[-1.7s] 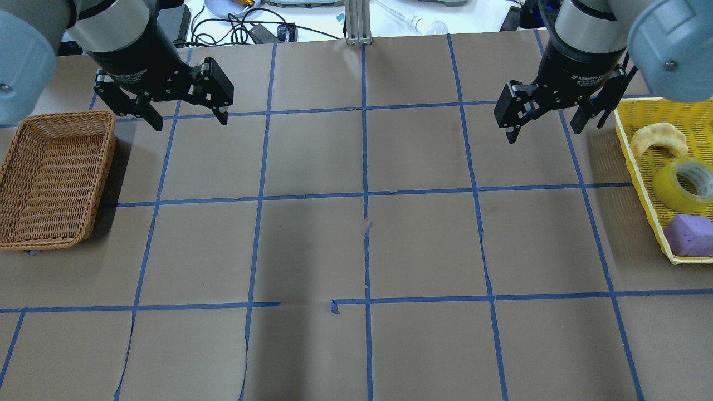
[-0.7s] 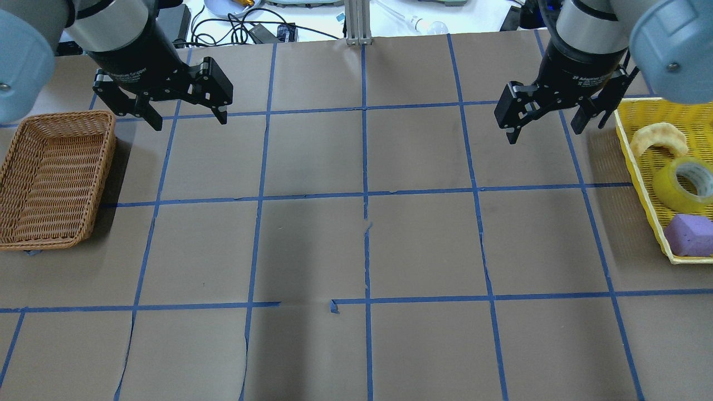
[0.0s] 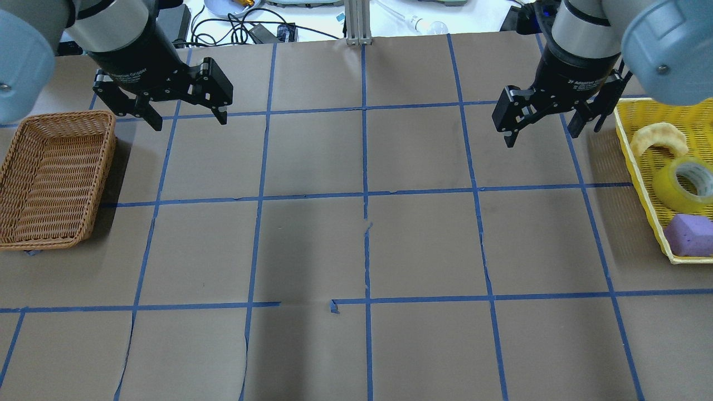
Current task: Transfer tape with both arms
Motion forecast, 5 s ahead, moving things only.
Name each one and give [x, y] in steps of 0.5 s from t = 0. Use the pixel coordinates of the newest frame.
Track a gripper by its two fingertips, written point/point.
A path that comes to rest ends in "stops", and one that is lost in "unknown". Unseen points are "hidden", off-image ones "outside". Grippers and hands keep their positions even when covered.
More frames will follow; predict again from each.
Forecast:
yellow tape roll: [685, 185] [685, 185] [685, 185] [685, 185] [685, 185] [685, 185] [685, 185] [682, 177] [673, 156] [663, 134] [573, 125]
robot's right gripper: [510, 143]/[568, 134] [509, 141]/[567, 133] [513, 136]/[572, 127] [548, 124]/[606, 115] [644, 126]/[696, 118] [678, 153]/outside [661, 170]/[706, 174] [656, 178]/[692, 182] [681, 177]/[692, 177] [689, 139]/[702, 138] [536, 115]/[548, 115]

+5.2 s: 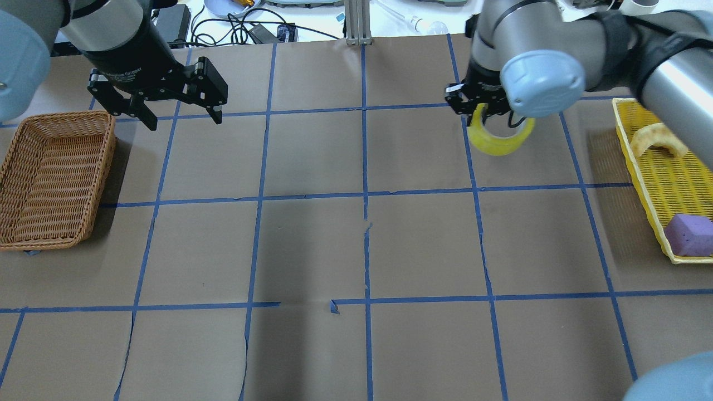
yellow tape roll: [500, 127] [407, 135] [373, 156] [368, 160] [364, 164] [363, 162] [364, 158] [355, 148] [291, 122] [180, 127] [73, 154]
robot's left gripper: [158, 126]/[218, 119] [165, 107]/[221, 99] [197, 129]/[243, 116] [227, 162]/[262, 135] [275, 192]/[300, 157] [330, 187]/[349, 153] [345, 185]/[363, 156] [336, 161]/[344, 155] [267, 127]/[276, 123] [150, 127]/[160, 126] [36, 153]/[46, 153]
robot's right gripper: [474, 121]/[485, 121] [380, 127]/[389, 129] [347, 151]/[356, 153] [336, 157]/[350, 160] [353, 128]/[394, 134] [439, 113]/[488, 114] [488, 114]/[543, 114] [492, 118]/[548, 116] stops

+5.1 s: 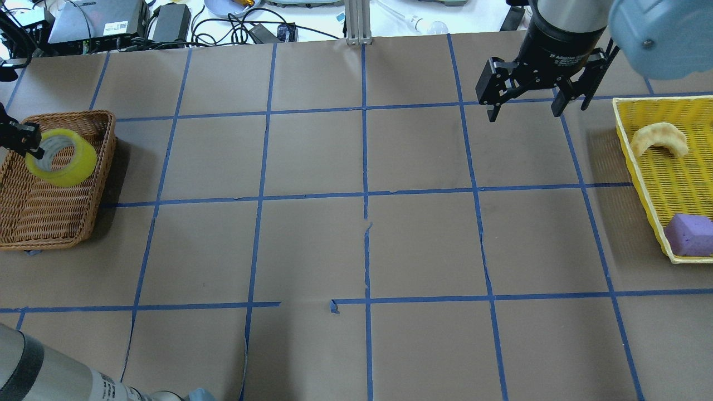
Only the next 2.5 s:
yellow tape roll: [61, 157] [56, 175] stops
robot's left gripper: [30, 155]/[40, 155] [7, 160]/[23, 161] [9, 139]/[54, 138] [85, 126]/[147, 119] [149, 129]/[211, 124] [157, 127]/[218, 123]

